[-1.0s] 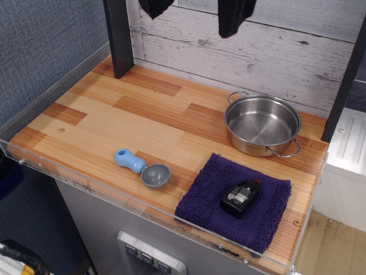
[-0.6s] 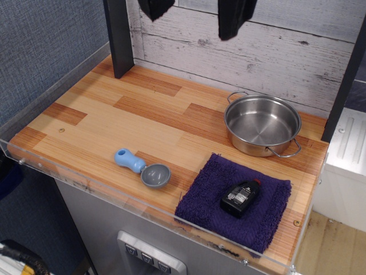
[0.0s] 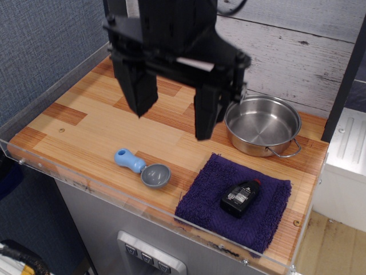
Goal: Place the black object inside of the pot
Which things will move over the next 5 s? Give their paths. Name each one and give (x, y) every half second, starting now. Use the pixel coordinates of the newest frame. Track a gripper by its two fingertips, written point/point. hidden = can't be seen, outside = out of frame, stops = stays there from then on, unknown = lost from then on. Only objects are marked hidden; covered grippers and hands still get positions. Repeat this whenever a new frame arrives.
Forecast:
small black bottle with red cap: (240, 198) (240, 198) (240, 198) (240, 198) (239, 197) (235, 196) (233, 183) (232, 155) (230, 127) (248, 103) (258, 112)
black robot gripper: (141, 116)/(202, 140) (178, 161)/(236, 185) (202, 194)/(252, 219) (197, 200)/(244, 221) (200, 206)/(241, 225) (207, 209)/(239, 224) (209, 200)/(237, 213) (207, 176)/(236, 185) (205, 151)/(236, 158) (224, 124)/(254, 129) (236, 131)/(263, 136)

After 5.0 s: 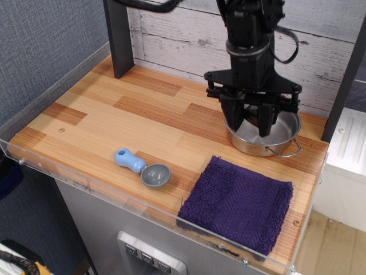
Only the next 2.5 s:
small black bottle with red cap: (258, 112) (260, 117) (263, 121) (259, 127) (252, 129) (252, 129)
steel pot with two handles: (262, 125) (262, 125) (262, 125) (261, 126) (252, 129) (252, 129)
black robot gripper: (236, 131)/(263, 136) (238, 135)/(265, 140) (242, 137)/(268, 143) (238, 139)/(265, 146) (228, 141)/(269, 149) (228, 135)/(270, 142)

